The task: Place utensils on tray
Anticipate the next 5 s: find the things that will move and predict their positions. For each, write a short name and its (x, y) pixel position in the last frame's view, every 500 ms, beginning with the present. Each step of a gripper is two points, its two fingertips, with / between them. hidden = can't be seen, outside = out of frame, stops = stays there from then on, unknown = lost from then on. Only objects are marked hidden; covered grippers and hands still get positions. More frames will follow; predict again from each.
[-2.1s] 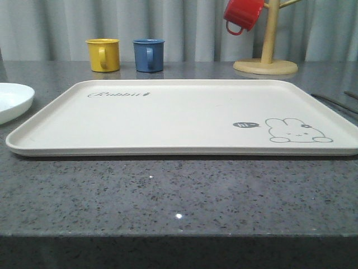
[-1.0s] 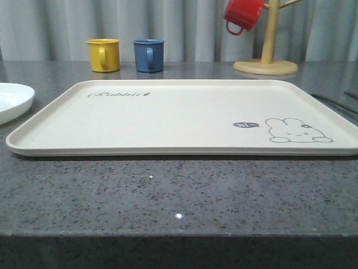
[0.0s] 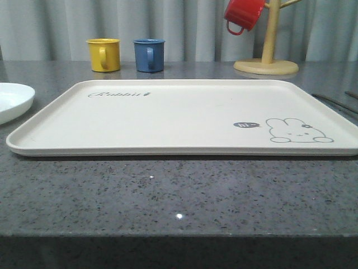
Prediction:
white plate: (12, 102) (12, 102) (12, 102) (12, 102) (12, 102) (12, 102) (11, 101) (11, 91) (56, 47) (93, 42) (120, 94)
left gripper: outside outside outside outside outside outside outside outside outside (119, 33)/(129, 41) (146, 98)/(159, 107)

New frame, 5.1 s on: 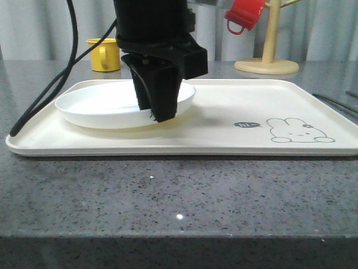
left gripper: (151, 110)/(165, 120) (165, 72)/(190, 80) (92, 12)/(102, 18) outside outside outside outside outside outside outside outside
right gripper: outside outside outside outside outside outside outside outside outside (348, 97)/(357, 98) (344, 116)/(357, 118)

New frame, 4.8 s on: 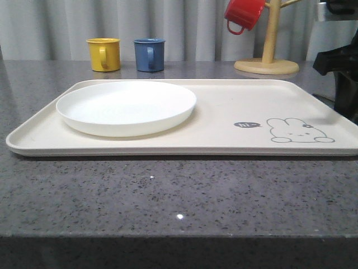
metal fork: (339, 104) (341, 106) (335, 68) (231, 74) (221, 107) (219, 115) stops
right gripper: (341, 115)/(357, 117) (349, 118)/(356, 119) (336, 78)/(343, 80) (218, 76)/(225, 77) (212, 107)/(220, 107) (208, 115)/(221, 114) (206, 111)/(229, 111) (228, 67)/(252, 67) (347, 43)/(357, 44) outside outside

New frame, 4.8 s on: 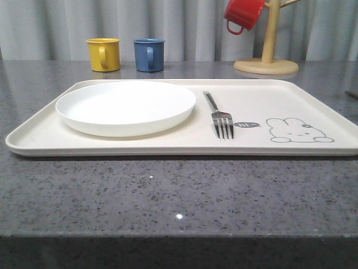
pair of metal chopsticks: (352, 95) (345, 80) (338, 65) (318, 67) (280, 97) (257, 115) stops
right gripper: outside outside outside (324, 75)/(333, 76) (279, 102)/(290, 103) (256, 112)/(269, 113) (264, 96)/(283, 98) (272, 80)/(296, 82) outside outside outside

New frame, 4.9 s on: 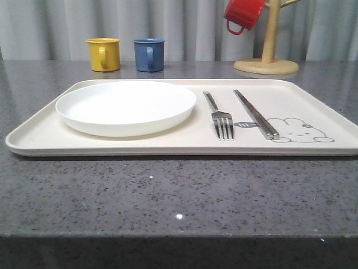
metal spoon: hidden hidden hidden (317, 85) (307, 111) (305, 116) stops
right gripper: outside outside outside (303, 82)/(310, 84) (294, 108)/(302, 109) (293, 113)/(302, 114) (292, 105)/(305, 106) (292, 95)/(309, 96) (291, 85)/(312, 86) (302, 41)/(323, 43) outside

